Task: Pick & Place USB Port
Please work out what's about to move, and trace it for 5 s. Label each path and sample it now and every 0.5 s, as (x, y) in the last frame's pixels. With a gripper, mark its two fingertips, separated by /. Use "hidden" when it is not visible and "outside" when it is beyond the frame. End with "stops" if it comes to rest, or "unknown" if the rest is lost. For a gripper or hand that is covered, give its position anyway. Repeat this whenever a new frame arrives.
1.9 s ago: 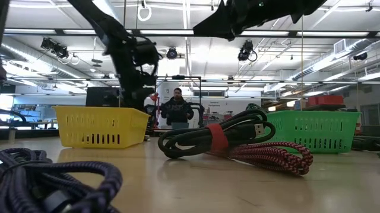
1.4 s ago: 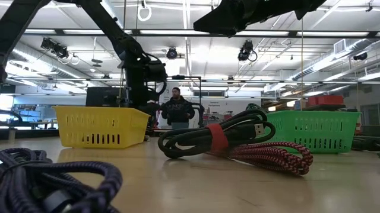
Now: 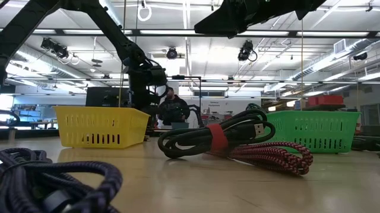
dark braided USB cable: hidden hidden (150, 120) (144, 79) (134, 59) (121, 60) (108, 61) (105, 73) (108, 95) (101, 123) (100, 128)
robot's left gripper: (139, 127)/(142, 129) (138, 134)/(139, 134) (142, 127)/(143, 127) (158, 80)/(158, 80) (151, 53)/(151, 53) (125, 61)/(125, 60) (108, 66)/(108, 66) (112, 73)/(112, 73) (119, 90)/(119, 90) (118, 96)/(120, 93) (121, 83)/(122, 82)
robot's right gripper: (195, 29)/(195, 31) (195, 29)/(195, 31) (195, 30)/(195, 32) (195, 31)/(195, 33) (195, 31)/(195, 33) (195, 34)/(195, 35) (196, 40)/(196, 41) stops

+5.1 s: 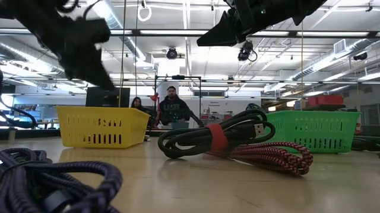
black USB cable: (134, 137) (134, 137) (134, 137) (134, 137) (134, 137) (134, 137) (134, 137) (134, 137) (134, 137) (134, 137) (132, 127)
robot's left gripper: (113, 91)/(114, 90) (105, 105)/(104, 106) (107, 107)/(106, 109) (112, 113)/(110, 117) (116, 134)/(114, 137) (112, 140)/(112, 141) (121, 125)/(121, 125) (121, 125)/(119, 126) (126, 130)/(122, 132) (123, 140)/(120, 141) (124, 134)/(123, 134)

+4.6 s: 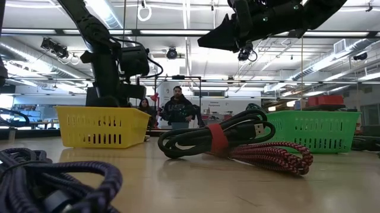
black USB cable: (134, 137) (132, 124) (128, 99) (124, 71) (119, 73) (111, 85) (99, 117) stops
robot's left gripper: (122, 140)/(121, 140) (124, 130)/(123, 131) (125, 97)/(125, 97) (121, 71)/(121, 70) (113, 79)/(114, 77) (107, 86)/(109, 84) (106, 90)/(111, 80) (114, 87)/(119, 80) (135, 69)/(139, 66) (139, 65)/(142, 62) (139, 65)/(142, 63)
robot's right gripper: (198, 43)/(198, 44) (198, 44)/(199, 46) (199, 48)/(200, 50) (199, 48)/(200, 50) (199, 49)/(200, 50) (199, 49)/(200, 50) (199, 49)/(200, 50) (198, 43)/(199, 44) (186, 57)/(188, 58) (168, 105)/(170, 105) (177, 118)/(184, 119)

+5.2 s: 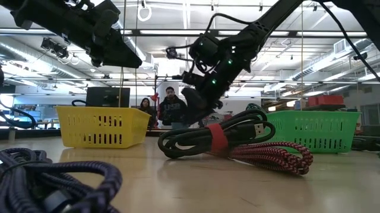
green braided USB cable: (194, 141) (194, 141) (194, 141) (194, 141) (196, 92) (207, 49) (236, 24) (263, 16) (280, 33) (288, 55) (293, 73)
robot's right gripper: (182, 126)/(189, 125) (188, 134)/(195, 133) (187, 141)/(193, 140) (190, 139)/(190, 138) (186, 94)/(186, 94) (212, 50)/(212, 50) (242, 24)/(243, 24) (266, 13)/(266, 13) (287, 33)/(288, 33) (296, 57)/(297, 57) (297, 74)/(298, 74)

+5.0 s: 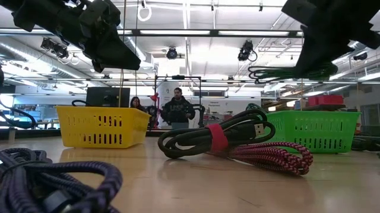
green braided USB cable: (293, 73) (299, 91) (294, 101) (291, 109) (292, 112) stops
robot's right gripper: (297, 74)/(298, 74) (303, 93)/(304, 93) (296, 94)/(298, 94) (291, 94)/(296, 95) (335, 91)/(340, 90) (364, 79)/(369, 78) outside (379, 105)/outside (378, 118)/outside (378, 145)/outside outside

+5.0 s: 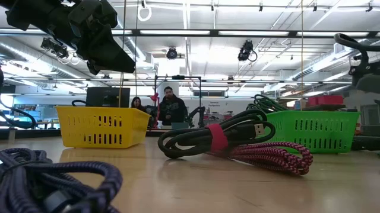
robot's left gripper: (134, 70)/(134, 65) (134, 70)/(135, 65) (134, 70)/(135, 65) (142, 47)/(141, 40) outside outside outside outside outside outside outside
robot's right gripper: outside (369, 130)/(370, 130) (312, 36)/(312, 36) outside outside outside outside outside outside outside outside

